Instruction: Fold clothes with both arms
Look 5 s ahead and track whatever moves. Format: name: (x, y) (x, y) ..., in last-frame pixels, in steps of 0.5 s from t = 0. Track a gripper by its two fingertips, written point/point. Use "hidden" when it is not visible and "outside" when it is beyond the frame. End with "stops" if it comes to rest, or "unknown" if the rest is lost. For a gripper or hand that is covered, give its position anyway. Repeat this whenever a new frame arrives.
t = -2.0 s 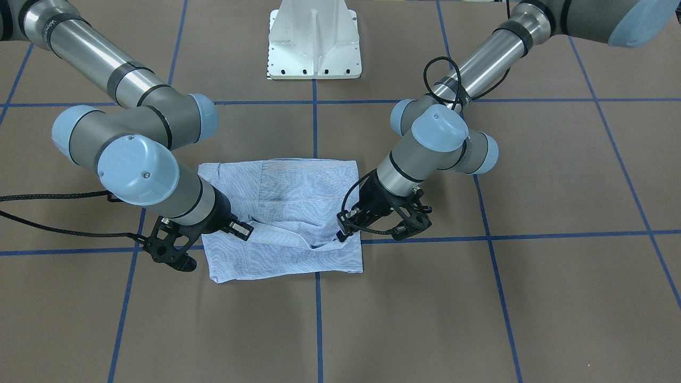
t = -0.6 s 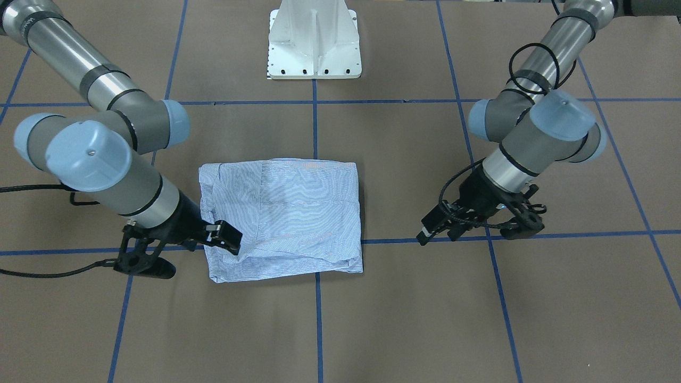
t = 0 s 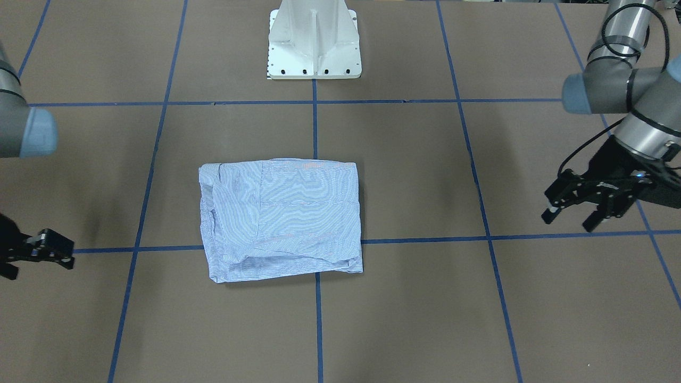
robot's left gripper: (580, 231)/(542, 223) outside/(653, 206) outside outside outside outside outside outside stops
robot's right gripper: (73, 264)/(22, 274) outside outside outside outside outside outside outside outside outside outside

